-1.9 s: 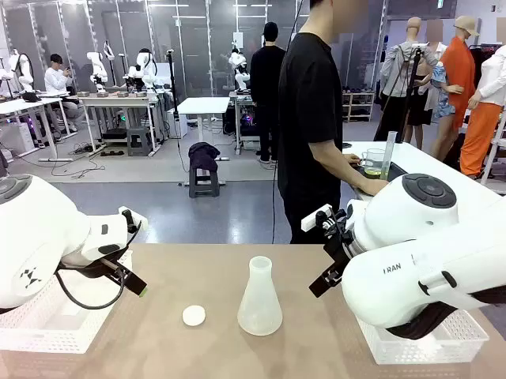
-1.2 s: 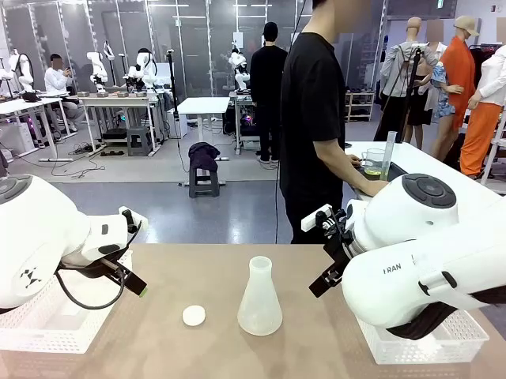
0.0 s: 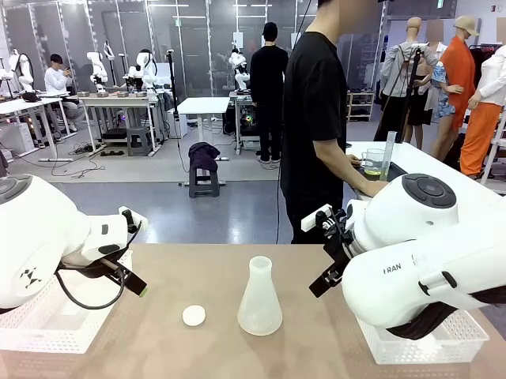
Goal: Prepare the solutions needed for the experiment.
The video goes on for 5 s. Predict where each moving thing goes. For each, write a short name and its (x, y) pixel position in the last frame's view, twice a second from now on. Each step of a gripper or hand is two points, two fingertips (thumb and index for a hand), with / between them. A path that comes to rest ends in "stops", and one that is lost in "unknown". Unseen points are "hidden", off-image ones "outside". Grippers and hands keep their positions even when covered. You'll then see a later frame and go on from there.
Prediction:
clear graduated cylinder: (387, 162) (387, 162) (387, 162) (387, 162) (387, 162) (378, 160) (356, 158) (334, 156) (297, 156) (248, 160) (228, 171)
clear plastic beaker: (375, 163) (375, 163) (375, 163) (375, 163) (375, 163) (372, 163) (365, 162) (358, 162) (332, 165) (288, 172) (278, 185)
hand on the left: (387, 183)/(392, 189) outside outside outside outside (379, 171)/(382, 177) (358, 169)/(360, 176) (337, 167)/(338, 174) (301, 166)/(301, 174) (254, 168)/(252, 178) (235, 179)/(231, 191)
hand on the right: (357, 158)/(361, 162) (357, 158)/(361, 162) (356, 157)/(360, 161) (360, 153)/(365, 152) (363, 150)/(367, 147) (361, 150)/(366, 148) (358, 149)/(365, 148) (355, 147)/(364, 148) (335, 150)/(344, 152) (295, 155)/(303, 159) (285, 166)/(294, 171)
robot's left gripper: (145, 294)/(120, 276) (143, 269)/(116, 252) (138, 252)/(111, 234) (140, 255)/(113, 238) (149, 248)/(130, 245) (138, 228)/(130, 240) (138, 234)/(127, 243) (132, 219)/(137, 240) (120, 215)/(133, 245) (115, 223)/(124, 258) (115, 225)/(123, 259)
robot's right gripper: (342, 272)/(315, 292) (351, 249)/(323, 269) (360, 230)/(328, 251) (359, 234)/(327, 254) (364, 232)/(328, 234) (354, 239)/(324, 225) (355, 241)/(323, 229) (348, 242)/(325, 216) (339, 238)/(330, 202) (333, 239)/(329, 203) (333, 239)/(329, 204)

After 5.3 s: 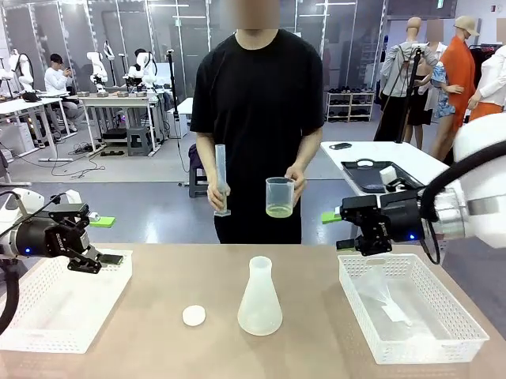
clear graduated cylinder: (221, 181) (221, 197) (213, 205) (195, 210) (192, 212) (202, 211) (208, 211) stops
clear plastic beaker: (279, 197) (285, 218) (279, 225) (272, 223) (270, 223) stops
hand on the left: (229, 189)/(224, 202) (229, 206)/(221, 222) (221, 214)/(213, 228) (203, 221)/(198, 234) (201, 223)/(197, 236) (212, 218)/(207, 234) (219, 216)/(213, 233) stops
hand on the right: (287, 177)/(296, 182) (294, 193)/(303, 201) (288, 200)/(297, 207) (276, 196)/(286, 201) (274, 196)/(284, 200) (275, 196)/(285, 201) (276, 197)/(285, 203) stops
robot's right gripper: (335, 244)/(323, 216) (370, 234)/(347, 225) (375, 230)/(353, 225) (373, 235)/(357, 240) (362, 232)/(367, 254) (359, 239)/(368, 260) (365, 243)/(377, 264) (370, 248)/(390, 264) (364, 253)/(387, 267) (364, 265)/(391, 273) (370, 274)/(392, 279)

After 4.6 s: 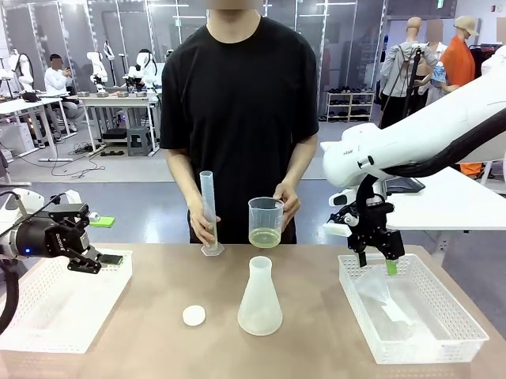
clear plastic funnel: (378, 290) (378, 290) (378, 290) (377, 289) (373, 281) (368, 243) (364, 215) (362, 211) (362, 211) (325, 206) (276, 203)
robot's right gripper: (364, 267)/(392, 275) (372, 276)/(392, 279) (378, 281)/(384, 282) (381, 283)/(383, 283) (378, 276)/(379, 277) (374, 236)/(375, 237) (372, 208)/(372, 209) (372, 212)/(373, 214) (372, 213)/(373, 215) (344, 211)/(345, 212) (292, 205)/(293, 207)

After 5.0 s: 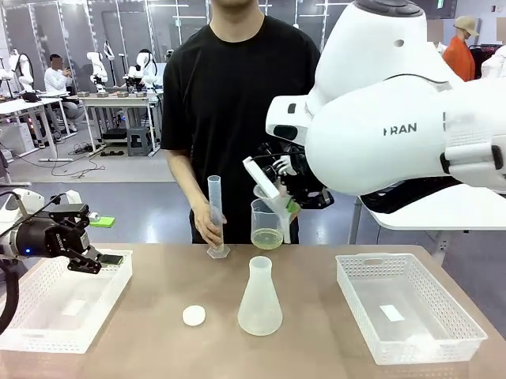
clear plastic funnel: (276, 203) (255, 210) (252, 213) (250, 218) (249, 223) (252, 229) (254, 238) (255, 245) (256, 249) (259, 252) (260, 253)
robot's right gripper: (292, 205)/(293, 207) (268, 214)/(270, 215) (266, 216)/(267, 217) (262, 223)/(263, 224) (261, 227)/(263, 229) (264, 232)/(266, 234) (265, 242)/(266, 244) (266, 249)/(267, 251) (266, 256)/(268, 257) (263, 253)/(271, 264) (260, 248)/(277, 269)

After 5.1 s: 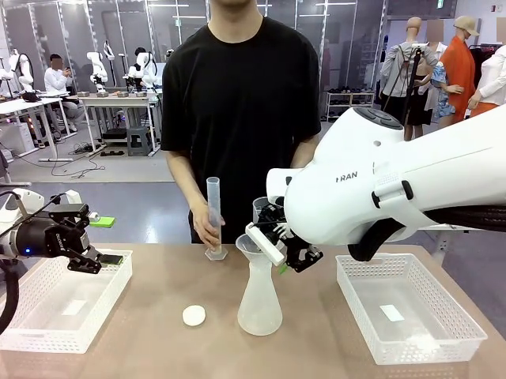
clear graduated cylinder: (214, 218) (214, 219) (214, 219) (212, 218) (210, 217) (208, 216) (207, 215) (207, 216) (207, 215) (206, 212) (207, 206)
clear plastic beaker: (270, 222) (274, 223) (273, 223) (275, 221) (279, 218) (288, 213) (295, 211) (298, 212) (298, 212) (300, 210) (301, 208)
hand on the left: (224, 222)/(218, 235) (223, 222)/(217, 235) (223, 223)/(217, 236) (220, 222)/(215, 234) (216, 219)/(211, 231) (210, 212)/(205, 227) (206, 208)/(201, 225) (206, 207)/(200, 226) (206, 206)/(199, 225) (207, 202)/(199, 220) (209, 198)/(201, 216)
hand on the right: (280, 196)/(289, 205) (283, 197)/(293, 206) (283, 197)/(293, 206) (285, 194)/(294, 202) (288, 189)/(297, 197) (293, 181)/(301, 189) (295, 178)/(303, 185) (290, 182)/(300, 187) (286, 185)/(296, 187) (281, 184)/(291, 185) (278, 183)/(286, 184)
robot's right gripper: (261, 249)/(279, 270) (259, 248)/(277, 269) (259, 248)/(277, 269) (259, 227)/(278, 250) (281, 213)/(299, 238) (327, 223)/(336, 245) (330, 224)/(336, 246) (345, 229)/(347, 247) (374, 245)/(369, 242) (369, 234)/(367, 216) (374, 248)/(371, 228)

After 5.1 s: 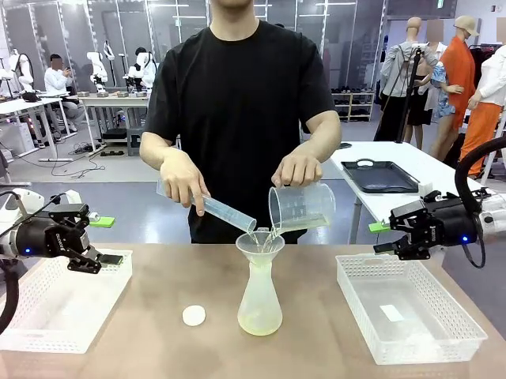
clear graduated cylinder: (207, 205) (208, 200) (209, 198) (212, 203) (204, 207) (202, 204) (227, 201) (280, 201) (328, 206) (356, 234) (366, 246)
clear plastic beaker: (301, 208) (297, 207) (295, 206) (296, 209) (300, 208) (292, 214) (312, 215) (361, 233) (401, 250) (400, 267) (399, 273)
hand on the left: (210, 197)/(201, 215) (211, 193)/(201, 210) (213, 190)/(202, 208) (212, 195)/(205, 213) (201, 205)/(210, 224) (209, 205)/(207, 223) (235, 203)/(234, 218) (289, 204)/(293, 219) (338, 210)/(343, 226) (362, 240)/(361, 255) (368, 253)/(364, 267)
hand on the right: (277, 182)/(285, 184) (269, 183)/(276, 183) (265, 184)/(272, 183) (285, 177)/(294, 182) (308, 178)/(316, 187) (297, 187)/(305, 193) (314, 188)/(323, 195) (361, 209)/(373, 213) (401, 228)/(415, 232) (408, 242)/(428, 253) (406, 247)/(432, 260)
robot's right gripper: (374, 250)/(370, 229) (373, 251)/(369, 231) (373, 251)/(369, 230) (374, 252)/(371, 232) (378, 257)/(375, 235) (374, 255)/(372, 235) (347, 239)/(341, 233) (338, 246)/(337, 258) (337, 247)/(335, 257) (310, 243)/(293, 242) (305, 243)/(287, 242)

